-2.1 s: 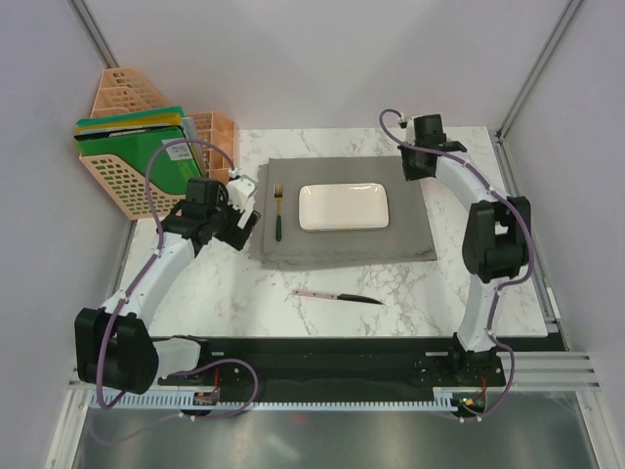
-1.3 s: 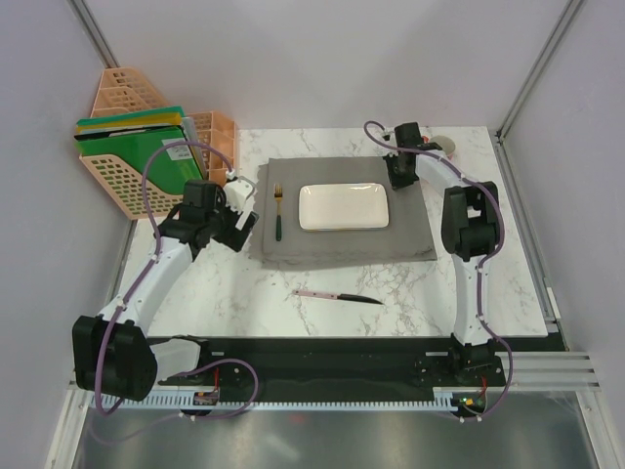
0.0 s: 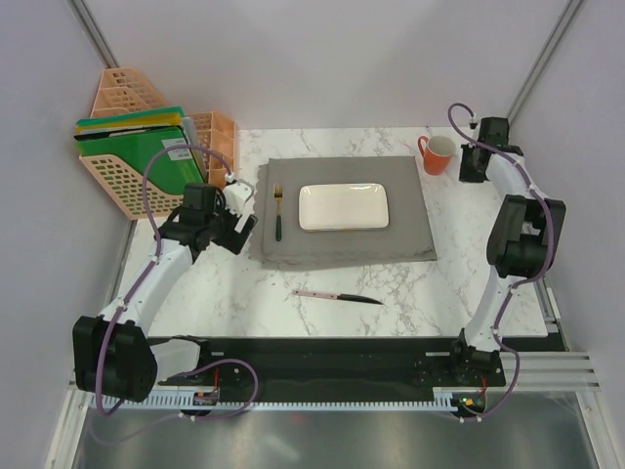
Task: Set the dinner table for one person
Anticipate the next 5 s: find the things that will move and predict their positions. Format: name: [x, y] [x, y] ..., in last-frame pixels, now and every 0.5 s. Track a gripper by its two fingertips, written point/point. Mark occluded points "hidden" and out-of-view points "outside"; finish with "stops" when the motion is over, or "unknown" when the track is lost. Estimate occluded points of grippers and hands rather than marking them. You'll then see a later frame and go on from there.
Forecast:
pink-handled knife: [338, 297] [338, 297] [338, 297] [338, 297] [338, 297] [338, 297] [341, 298] [353, 288] [363, 285] [367, 282] [382, 262]
robot's left gripper: [217, 221]/[244, 238] [214, 217]/[242, 235] [214, 217]/[242, 235] [212, 221]/[240, 238] [189, 222]/[219, 235] [187, 226]/[218, 238] [187, 226]/[218, 238] [189, 227]/[220, 240] [192, 228]/[223, 240] stops
robot's right gripper: [465, 179]/[465, 179] [476, 160]/[476, 160] [428, 231]/[448, 218] [357, 288]/[360, 275] [327, 305]/[329, 290] [322, 303]/[324, 290] [323, 296]/[323, 296] [328, 284]/[328, 284] [345, 274]/[345, 274] [348, 286]/[348, 286] [358, 250]/[358, 250]

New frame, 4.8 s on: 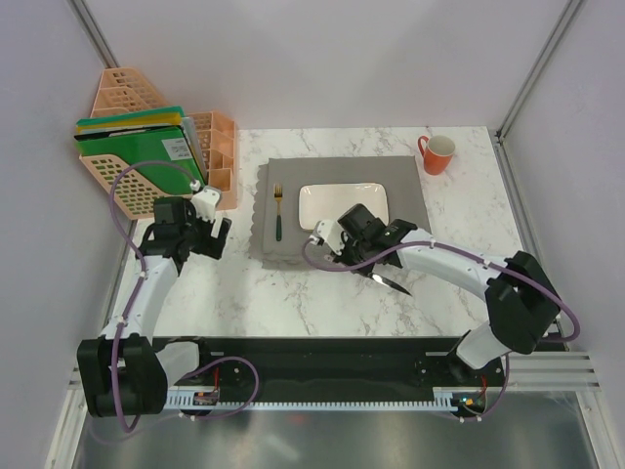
pink-handled knife: [372, 276] [398, 241] [438, 233] [463, 239] [469, 237] [468, 235] [465, 235] [464, 235] [464, 234] [462, 229] [460, 225]
robot's left gripper: [193, 230]/[223, 242] [194, 231]/[224, 243] [195, 231]/[225, 243] [195, 231]/[225, 243] [195, 232]/[225, 244] [195, 233]/[225, 245] [197, 234]/[227, 247] [229, 223]/[254, 244] [220, 234]/[246, 255] [215, 235]/[241, 255] [214, 234]/[241, 254]
robot's right gripper: [352, 268]/[352, 268] [382, 218]/[382, 218] [442, 209]/[442, 209] [460, 230]/[460, 230] [464, 223]/[464, 223] [464, 215]/[489, 214] [485, 193]/[522, 192] [479, 229]/[479, 229] [461, 250]/[475, 250] [459, 231]/[466, 231] [456, 223]/[462, 223]

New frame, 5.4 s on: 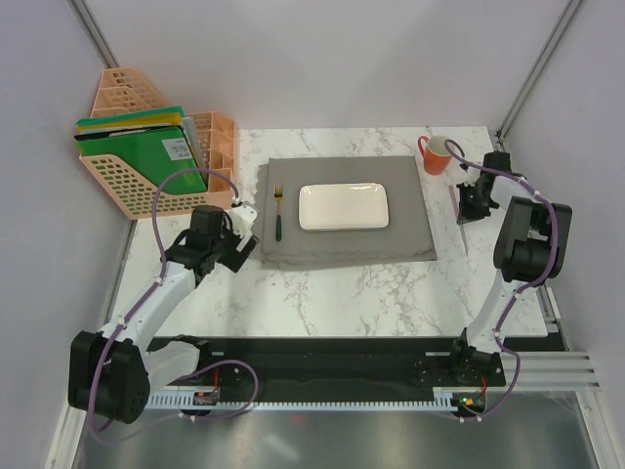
pink-handled knife: [459, 221] [466, 228] [473, 243] [474, 267] stops
robot's right gripper: [459, 222]/[459, 222] [483, 218]/[483, 218] [478, 244]/[478, 244] [482, 259]/[484, 252] [458, 263]/[470, 250] [456, 254]/[469, 245] [480, 274]/[480, 274] [502, 314]/[502, 314] [507, 314]/[507, 314] [508, 284]/[508, 284] [502, 235]/[502, 235]

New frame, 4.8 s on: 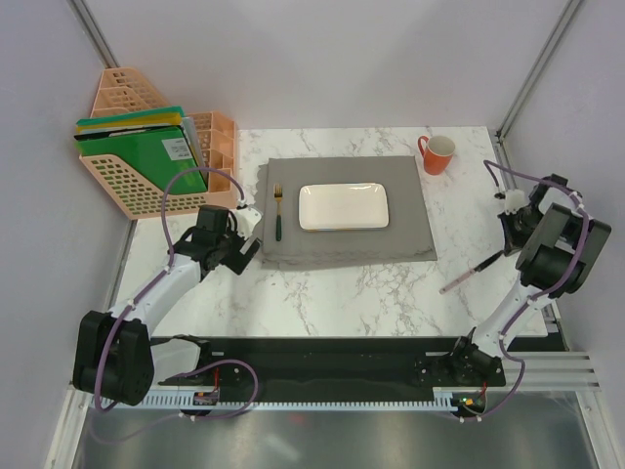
robot's right gripper: [505, 253]/[505, 253] [484, 220]/[484, 220] [505, 225]/[505, 225] [500, 274]/[500, 274] [498, 262]/[498, 262] [486, 239]/[486, 239] [470, 225]/[470, 225] [471, 219]/[494, 216] [466, 269]/[482, 267] [461, 277]/[475, 276] [470, 276]/[470, 276]

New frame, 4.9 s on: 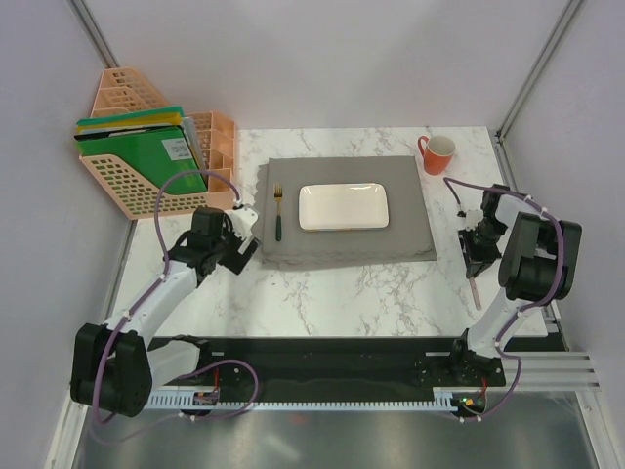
pink-handled knife: [469, 271] [469, 266] [460, 221] [447, 210] [427, 195] [403, 193] [403, 197] [404, 200] [402, 203] stops
robot's right gripper: [470, 276]/[470, 276] [469, 272]/[469, 272] [462, 227]/[462, 227] [456, 208]/[456, 208] [426, 202]/[426, 202] [401, 199]/[401, 199] [403, 204]/[403, 204] [405, 203]/[405, 203] [402, 210]/[410, 209] [407, 219]/[411, 218] [402, 226]/[403, 225]

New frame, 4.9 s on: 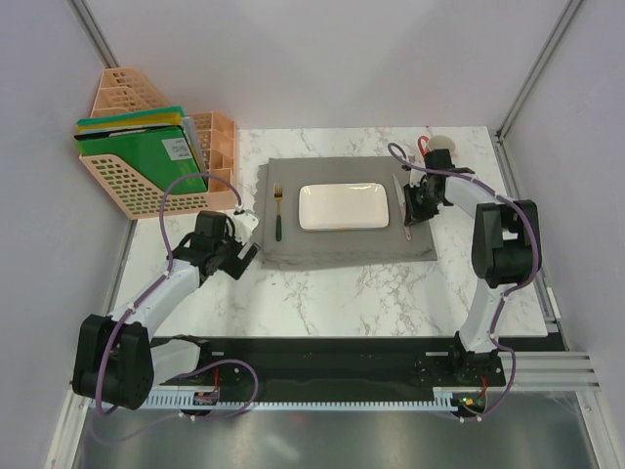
robot's right gripper: [406, 224]/[407, 224] [398, 227]/[398, 226] [398, 222]/[399, 222] [400, 218]/[400, 218] [412, 185]/[419, 183] [445, 160]/[466, 159] [439, 149]/[452, 146] [431, 164]/[446, 159] [427, 168]/[442, 162] [440, 152]/[440, 152] [434, 151]/[434, 151]

